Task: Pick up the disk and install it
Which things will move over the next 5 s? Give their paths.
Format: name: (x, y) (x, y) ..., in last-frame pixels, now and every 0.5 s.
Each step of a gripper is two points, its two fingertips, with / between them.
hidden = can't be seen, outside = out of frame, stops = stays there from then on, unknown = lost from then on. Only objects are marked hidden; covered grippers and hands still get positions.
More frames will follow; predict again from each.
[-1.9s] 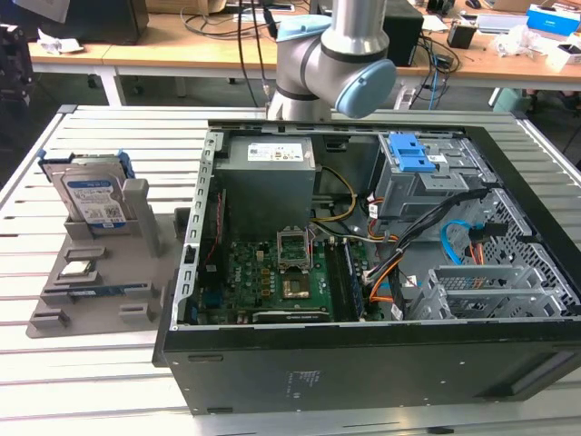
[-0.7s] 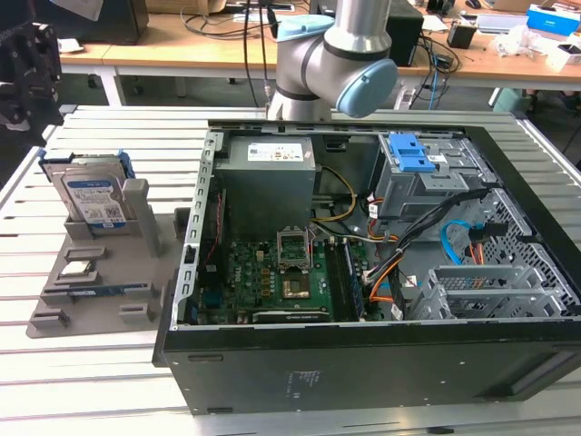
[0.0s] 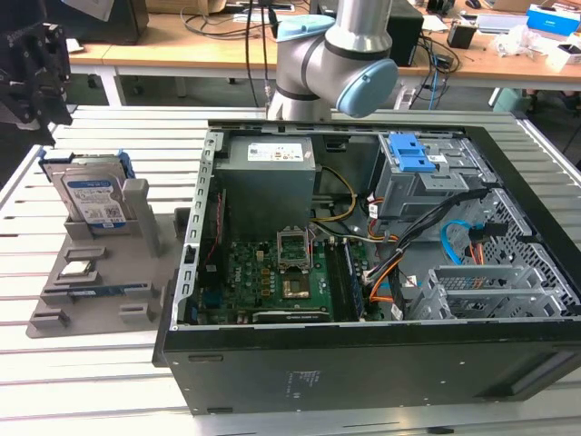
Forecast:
black robot gripper: (48, 144)/(65, 124) (54, 146)/(71, 125) (61, 149)/(78, 128) (67, 153)/(84, 133) (72, 158)/(88, 138) (77, 160)/(91, 140) (81, 164)/(93, 144) (84, 170)/(95, 150) (86, 176)/(96, 157) (85, 182)/(95, 163) (84, 188)/(94, 169)

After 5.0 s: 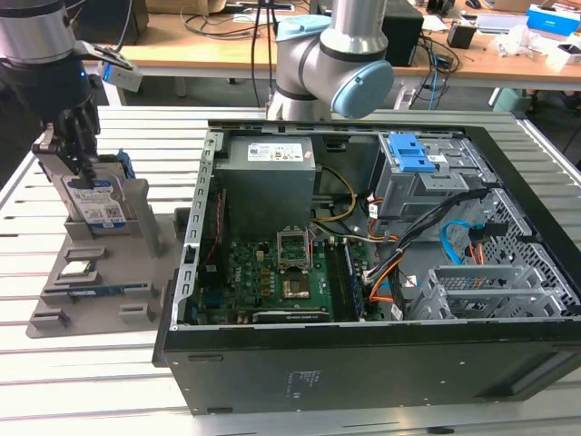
hard disk in blue caddy: (95, 193) (95, 193) (95, 193) (95, 193) (95, 193) (95, 193) (94, 191) (93, 189) (92, 186) (91, 183) (89, 180)
black robot gripper: (84, 188)/(94, 169) (86, 191)/(95, 172) (87, 192)/(95, 173) (87, 192)/(95, 173) (88, 191)/(94, 176) (88, 190)/(93, 178) (87, 188)/(92, 176) (86, 185)/(90, 173) (85, 182)/(89, 170) (83, 179)/(88, 167) (82, 175)/(86, 164)

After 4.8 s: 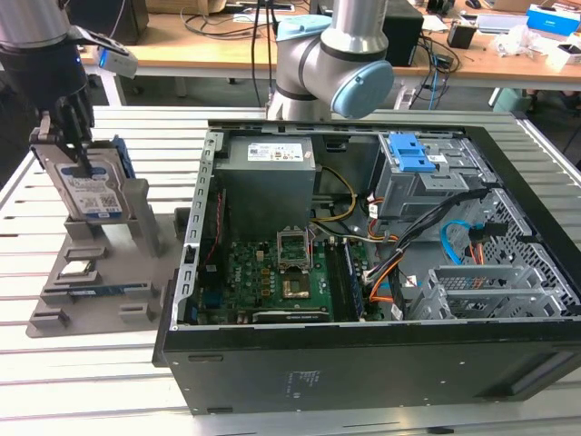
hard disk in blue caddy: (90, 182) (88, 178) (86, 174) (85, 170) (82, 164) (78, 157) (76, 151) (74, 145) (72, 139) (70, 133) (69, 127)
black robot gripper: (83, 177)/(87, 165) (81, 173)/(85, 161) (79, 168)/(84, 156) (77, 163)/(82, 152) (75, 157)/(80, 145) (72, 150)/(77, 138) (69, 143)/(75, 132) (66, 137)/(72, 125) (64, 130)/(69, 118) (61, 123)/(67, 112) (59, 116)/(65, 105)

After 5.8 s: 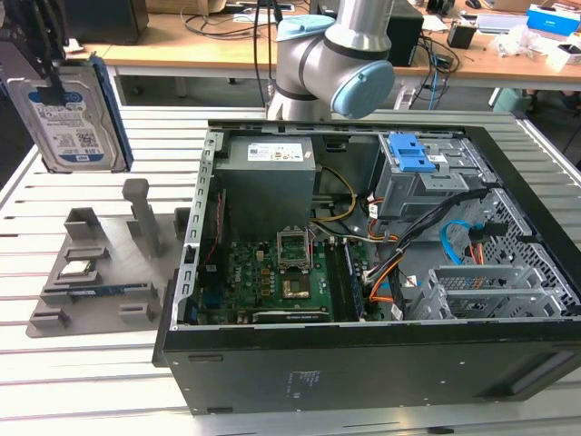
hard disk in blue caddy: (66, 117) (64, 108) (61, 99) (59, 92) (57, 84) (54, 77) (52, 68) (48, 58) (47, 53) (49, 52) (53, 52)
black robot gripper: (54, 104)/(61, 94) (51, 94)/(58, 84) (48, 84)/(54, 74) (45, 77)/(52, 67) (42, 69)/(49, 59) (39, 62)/(46, 52) (35, 52)/(42, 43) (30, 40)/(38, 32) (28, 33)/(36, 25) (29, 33)/(37, 25) (33, 33)/(41, 25)

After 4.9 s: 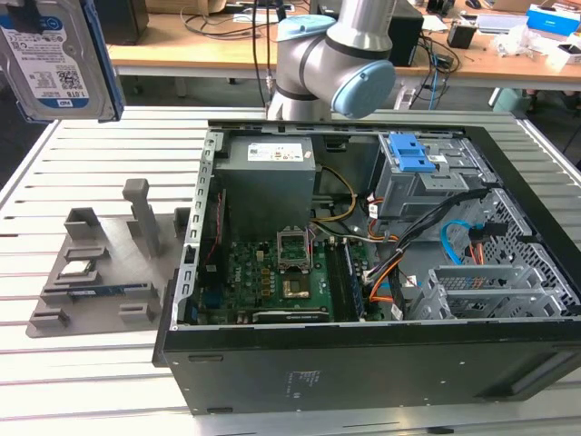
hard disk in blue caddy: (50, 52) (63, 52) (77, 52) (93, 53) (113, 53) (130, 54) (143, 54) (154, 54) (169, 54) (185, 54) (201, 54)
black robot gripper: (30, 33)/(38, 25) (44, 33)/(51, 25) (60, 33)/(66, 25) (78, 34)/(84, 26) (101, 34)/(106, 26) (119, 35)/(124, 27) (133, 35)/(137, 27) (145, 35)/(149, 27) (162, 36)/(165, 28) (179, 36)/(182, 28) (196, 37)/(199, 29)

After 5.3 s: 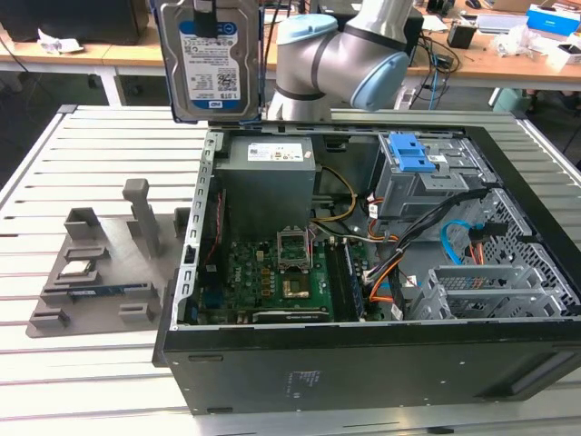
hard disk in blue caddy: (211, 54) (224, 55) (239, 55) (255, 55) (272, 56) (288, 56) (299, 56) (311, 57) (328, 57) (334, 58) (334, 58)
black robot gripper: (206, 37)/(209, 29) (221, 38)/(223, 29) (237, 38)/(238, 30) (254, 38)/(255, 30) (270, 38)/(271, 30) (288, 39)/(288, 31) (300, 40)/(299, 31) (314, 40)/(313, 32) (332, 41)/(330, 32) (339, 41)/(337, 33) (340, 42)/(338, 34)

